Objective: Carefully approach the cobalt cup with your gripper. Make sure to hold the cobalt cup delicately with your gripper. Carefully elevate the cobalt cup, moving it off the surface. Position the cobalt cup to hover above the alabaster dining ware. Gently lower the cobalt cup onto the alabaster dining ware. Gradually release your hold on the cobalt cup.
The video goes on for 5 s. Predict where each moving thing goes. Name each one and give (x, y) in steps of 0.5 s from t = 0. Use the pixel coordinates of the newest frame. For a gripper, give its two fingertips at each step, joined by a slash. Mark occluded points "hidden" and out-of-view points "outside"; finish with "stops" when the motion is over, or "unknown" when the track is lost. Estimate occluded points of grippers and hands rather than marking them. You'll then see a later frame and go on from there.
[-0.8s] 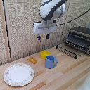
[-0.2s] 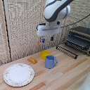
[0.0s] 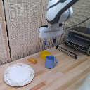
blue mug: (50, 62) (50, 62) (50, 62) (50, 62) (50, 62) (50, 62) (50, 60) (46, 56) (42, 52) (35, 58) (27, 64)
gripper: (54, 42)/(46, 43) (58, 47)/(50, 48) (59, 51)/(52, 52) (58, 55)/(52, 57) (57, 58)/(51, 60) (55, 60)/(52, 61) (54, 60)/(54, 60) (53, 54)/(53, 54) (45, 51)/(45, 51) (34, 52)/(34, 52) (24, 60)/(23, 60)

